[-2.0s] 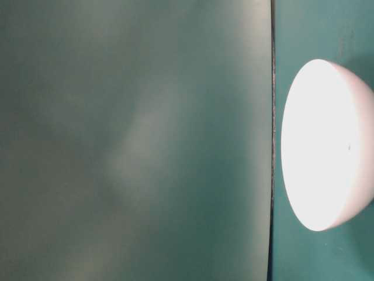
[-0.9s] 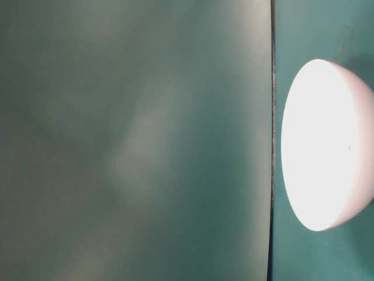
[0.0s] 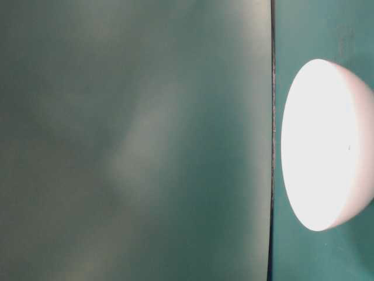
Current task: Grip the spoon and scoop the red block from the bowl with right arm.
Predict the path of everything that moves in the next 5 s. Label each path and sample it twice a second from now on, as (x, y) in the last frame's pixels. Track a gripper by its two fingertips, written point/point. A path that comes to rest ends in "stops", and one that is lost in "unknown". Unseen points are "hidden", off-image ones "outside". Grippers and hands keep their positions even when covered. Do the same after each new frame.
red plastic spoon: hidden hidden hidden hidden (280, 64) (241, 89) (238, 100) (283, 89) (312, 92) (269, 85) (309, 30)
black robot gripper: outside outside outside outside outside (189, 67)/(202, 59) (214, 63)/(224, 54) (258, 58)/(264, 47) (293, 59)/(296, 48) (251, 46)/(255, 38) outside

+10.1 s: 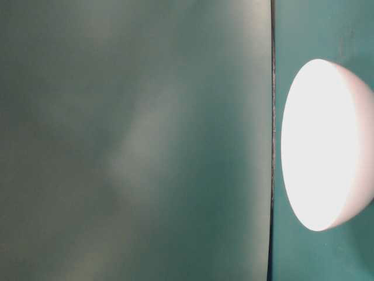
red plastic spoon: hidden (320, 21) (257, 48) (266, 88) (309, 101) (316, 109) (310, 113) (296, 109) (302, 107) (315, 106) (319, 115)
black robot gripper: outside outside (171, 9)/(188, 4) (219, 52)/(229, 45) (262, 83)/(265, 76) (276, 96)/(279, 90) (272, 101)/(274, 95) (253, 94)/(256, 88) (262, 92)/(265, 86) (280, 92)/(282, 86) (286, 100)/(289, 94)

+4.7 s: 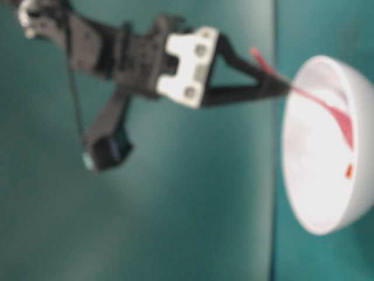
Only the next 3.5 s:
red plastic spoon: (321, 105) (317, 123) (312, 140) (301, 120) (280, 96) (231, 93) (182, 90) (143, 88)
small red block: (352, 172) (344, 183) (336, 194) (319, 172) (293, 145) (241, 140) (189, 134) (147, 130)
black robot gripper: (288, 91)/(290, 86) (285, 107)/(288, 101) (282, 122)/(285, 116) (271, 98)/(275, 92) (251, 68)/(256, 62) (203, 60)/(210, 55) (155, 53)/(163, 48) (117, 47)/(126, 43)

